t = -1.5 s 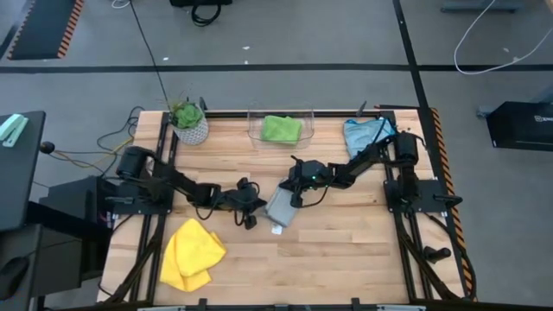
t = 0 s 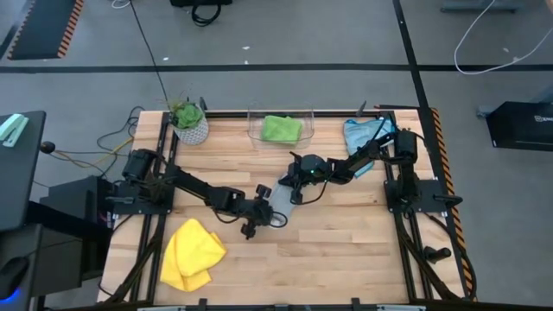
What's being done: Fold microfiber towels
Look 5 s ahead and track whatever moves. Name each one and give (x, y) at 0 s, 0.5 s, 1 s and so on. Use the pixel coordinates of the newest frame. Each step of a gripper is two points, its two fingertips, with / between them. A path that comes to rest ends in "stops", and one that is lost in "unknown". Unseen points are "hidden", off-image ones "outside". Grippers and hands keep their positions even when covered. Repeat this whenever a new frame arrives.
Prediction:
gray microfiber towel: (282, 200) (282, 196) (282, 193) (283, 193) (282, 178) (278, 142) (279, 125) stops
robot's left gripper: (268, 206)/(266, 211) (267, 206)/(267, 207) (271, 206)/(271, 207) (275, 206)/(275, 207) (266, 193)/(267, 204) (253, 167)/(256, 179) (250, 162)/(253, 171) stops
robot's right gripper: (279, 183)/(279, 182) (294, 190)/(293, 180) (292, 209)/(287, 195) (286, 201)/(284, 194) (286, 185)/(286, 184) (285, 138)/(285, 136) (288, 114)/(288, 112) (284, 126)/(284, 125) (279, 129)/(278, 127) (278, 121)/(275, 110) (281, 121)/(281, 120)

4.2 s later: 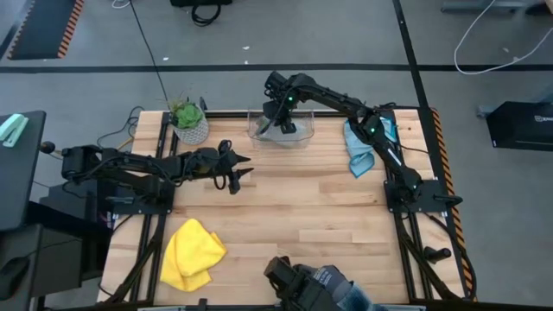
robot's left gripper: (251, 160)/(253, 169) (251, 160)/(253, 169) (251, 161)/(253, 167) (251, 162)/(252, 166) (250, 161)/(250, 161) (250, 160)/(250, 161) (249, 161)/(249, 162) (249, 156)/(249, 156) (252, 160)/(252, 161) (255, 175)/(255, 178) (255, 183)/(255, 188)
robot's right gripper: (275, 127)/(273, 121) (280, 111)/(278, 100) (282, 123)/(282, 122) (280, 113)/(280, 110) (279, 121)/(279, 120) (271, 128)/(271, 127) (290, 129)/(290, 129) (293, 118)/(293, 118) (326, 144)/(329, 141) (344, 174)/(351, 169) (352, 173)/(357, 171)

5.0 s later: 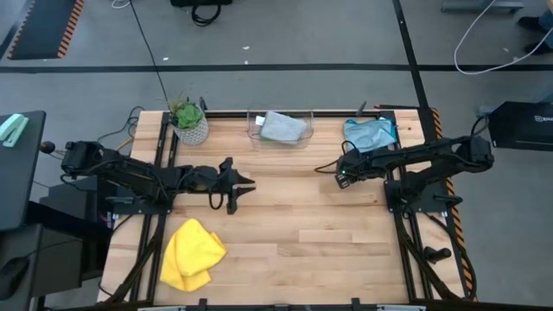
blue microfiber towel: (367, 143) (349, 159) (298, 212) (268, 201) (264, 199) (260, 197) (253, 188) (252, 178) (258, 167) (257, 166) (253, 172)
robot's left gripper: (255, 183)/(255, 188) (251, 208)/(251, 214) (246, 216)/(245, 230) (245, 192)/(250, 211) (255, 170)/(265, 186) (252, 169)/(252, 169) (243, 145)/(243, 146) (247, 130)/(247, 130) (256, 120)/(257, 120) (243, 134)/(243, 135) (241, 137)/(241, 137)
robot's right gripper: (352, 173)/(357, 171) (322, 178)/(322, 177) (282, 195)/(283, 195) (261, 174)/(262, 174) (258, 168)/(258, 168) (258, 173)/(259, 171) (297, 198)/(302, 185) (290, 216)/(293, 203) (281, 219)/(284, 206) (280, 201)/(278, 190) (277, 193)/(274, 187)

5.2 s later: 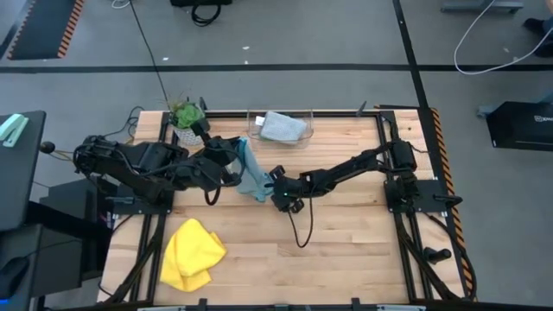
blue microfiber towel: (251, 174) (259, 190) (264, 203) (267, 210) (269, 218) (270, 218) (270, 218) (271, 218) (269, 216) (269, 216) (277, 222)
robot's left gripper: (240, 137)/(240, 138) (228, 144)/(229, 144) (225, 178)/(225, 178) (227, 178)/(228, 179) (230, 181)/(230, 182) (231, 181)/(231, 181) (231, 181)/(231, 182) (232, 183)/(232, 183) (235, 185)/(235, 185) (229, 196)/(229, 196) (222, 197)/(222, 197)
robot's right gripper: (276, 190)/(275, 188) (285, 190)/(285, 189) (318, 227)/(318, 226) (318, 192)/(318, 192) (308, 213)/(309, 199) (286, 253)/(283, 242) (280, 259)/(277, 250) (278, 238)/(278, 237) (297, 203)/(297, 202) (319, 204)/(319, 204) (334, 204)/(334, 203)

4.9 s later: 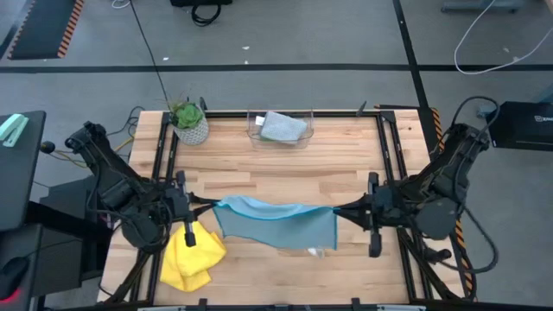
blue microfiber towel: (278, 223) (271, 217) (274, 205) (282, 204) stops
robot's left gripper: (221, 201)/(221, 201) (224, 176)/(224, 176) (221, 166)/(222, 168) (225, 170)/(230, 177) (240, 201)/(241, 202) (255, 215)/(255, 216) stops
robot's right gripper: (333, 210)/(334, 209) (327, 180)/(328, 179) (328, 170)/(329, 170) (329, 161)/(335, 155) (321, 195)/(322, 193) (315, 241)/(315, 234) (317, 272)/(312, 260) (314, 267)/(311, 259) (307, 251)/(307, 251) (311, 227)/(311, 224) (309, 256)/(308, 244)

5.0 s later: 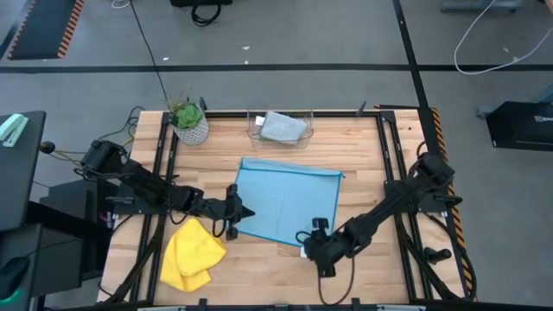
robot's right gripper: (309, 256)/(308, 244) (308, 252)/(308, 241) (309, 254)/(308, 245) (307, 249)/(307, 248) (308, 253)/(308, 243) (312, 262)/(309, 249) (307, 264)/(304, 254) (303, 251)/(303, 250) (300, 241)/(300, 241) (303, 251)/(303, 246) (307, 263)/(304, 253)

